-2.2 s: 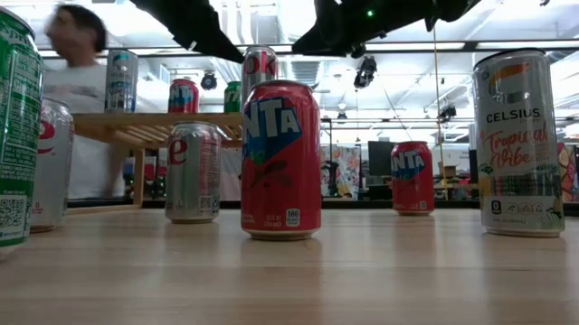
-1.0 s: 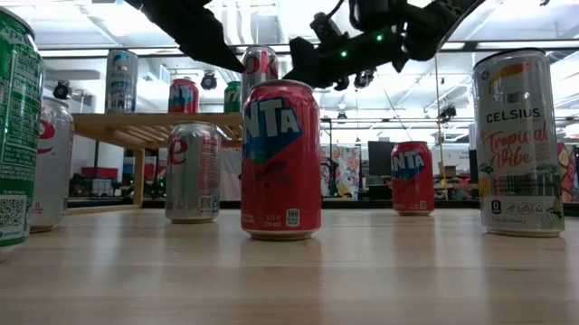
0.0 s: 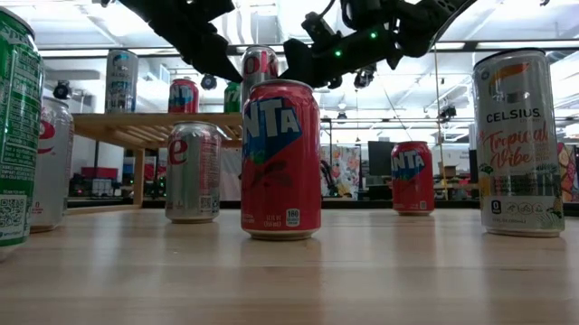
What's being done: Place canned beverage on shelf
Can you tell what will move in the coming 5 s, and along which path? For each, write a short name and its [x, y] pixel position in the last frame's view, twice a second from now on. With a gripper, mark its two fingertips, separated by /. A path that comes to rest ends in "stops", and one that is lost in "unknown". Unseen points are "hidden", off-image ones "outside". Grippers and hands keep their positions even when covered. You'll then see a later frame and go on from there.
robot's left gripper: [240, 81]/[240, 81] [240, 82]/[240, 82] [238, 84]/[238, 84] [237, 86]/[237, 86] [236, 86]/[236, 86] [230, 83]/[230, 83] [240, 68]/[240, 68] [245, 80]/[245, 80] [240, 87]/[240, 87] [235, 73]/[235, 73] [220, 51]/[220, 51]
robot's right gripper: [274, 84]/[275, 84] [274, 85]/[275, 85] [274, 86]/[275, 86] [273, 84]/[274, 84] [274, 81]/[275, 82] [286, 76]/[287, 76] [292, 73]/[293, 73] [293, 74]/[293, 74] [291, 79]/[292, 80] [273, 66]/[273, 66] [258, 55]/[259, 56]

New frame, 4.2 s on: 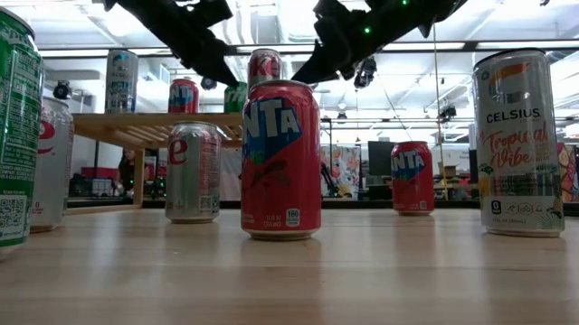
robot's left gripper: [236, 85]/[236, 85] [231, 57]/[231, 57] [212, 55]/[212, 55] [210, 50]/[210, 50] [212, 49]/[212, 49] [212, 50]/[212, 50] [212, 50]/[212, 50] [217, 43]/[217, 43] [246, 56]/[246, 56] [257, 80]/[257, 80] [262, 88]/[262, 88]
robot's right gripper: [290, 84]/[290, 84] [265, 55]/[266, 55] [259, 62]/[259, 63] [256, 63]/[256, 64] [246, 69]/[246, 69] [246, 77]/[247, 77] [251, 82]/[252, 82] [264, 75]/[265, 75] [286, 71]/[287, 71] stops

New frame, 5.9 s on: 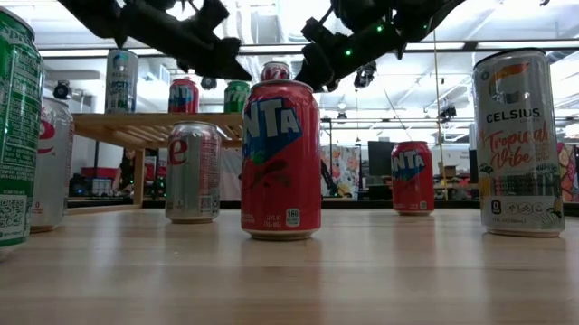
robot's left gripper: [249, 79]/[249, 79] [246, 58]/[246, 58] [241, 73]/[241, 73] [239, 62]/[239, 62] stops
robot's right gripper: [279, 95]/[279, 95] [275, 85]/[276, 85] [273, 83]/[274, 83] [266, 89]/[267, 89] [269, 90]/[270, 91] [276, 96]/[276, 97] stops

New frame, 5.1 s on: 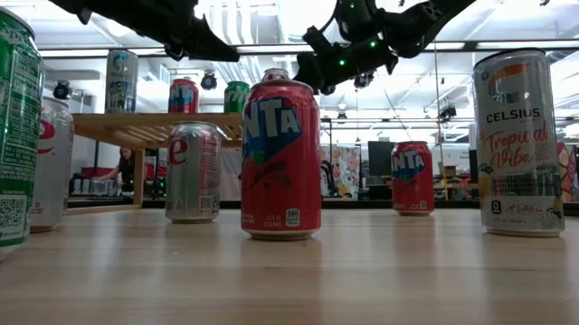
robot's left gripper: [238, 60]/[238, 60] [238, 60]/[238, 60] [238, 60]/[238, 60] [238, 60]/[238, 60] [238, 60]/[238, 60] [255, 52]/[255, 52] [273, 69]/[273, 69] [279, 85]/[279, 85] [277, 90]/[277, 90] [272, 94]/[272, 94] [270, 97]/[270, 97]
robot's right gripper: [277, 95]/[278, 95] [277, 90]/[278, 90] [274, 79]/[274, 80] [276, 80]/[277, 80] [278, 80]/[278, 81] [287, 62]/[287, 63] [309, 34]/[310, 35] [312, 38]/[312, 39] [313, 43]/[314, 44] [314, 45]/[314, 46] [316, 53]/[316, 54]

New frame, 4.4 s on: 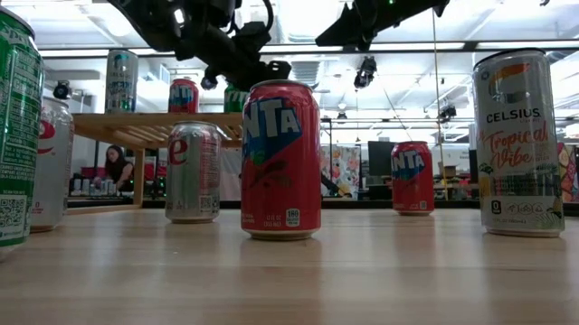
robot's left gripper: [273, 94]/[273, 94] [269, 97]/[269, 97] [268, 100]/[268, 100] [265, 99]/[265, 99] [234, 76]/[234, 76] [216, 65]/[216, 65] stops
robot's right gripper: [314, 44]/[314, 45] [315, 51]/[316, 51] [316, 57]/[317, 57] [303, 76]/[303, 77] [283, 76]/[283, 77] [268, 97]/[269, 97] [270, 102]/[271, 102] [272, 103]/[273, 103] [271, 104]/[272, 104] [276, 109]/[277, 110] [287, 114]/[287, 114]

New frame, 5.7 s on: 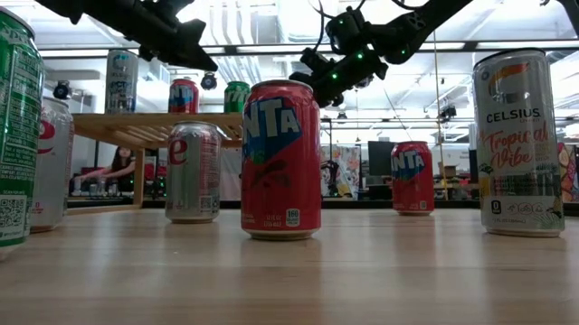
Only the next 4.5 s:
robot's left gripper: [215, 69]/[215, 69] [215, 69]/[215, 69] [215, 69]/[215, 69] [215, 69]/[215, 69] [224, 54]/[224, 54] [206, 12]/[206, 12] outside outside outside [9, 28]/outside
robot's right gripper: [286, 112]/[287, 112] [278, 105]/[279, 105] [280, 105]/[281, 105] [281, 97]/[282, 97] [287, 52]/[287, 53] [299, 24]/[299, 26] [306, 22]/[306, 23] [320, 35]/[320, 36] [344, 25]/[343, 27] [358, 13]/[357, 15]

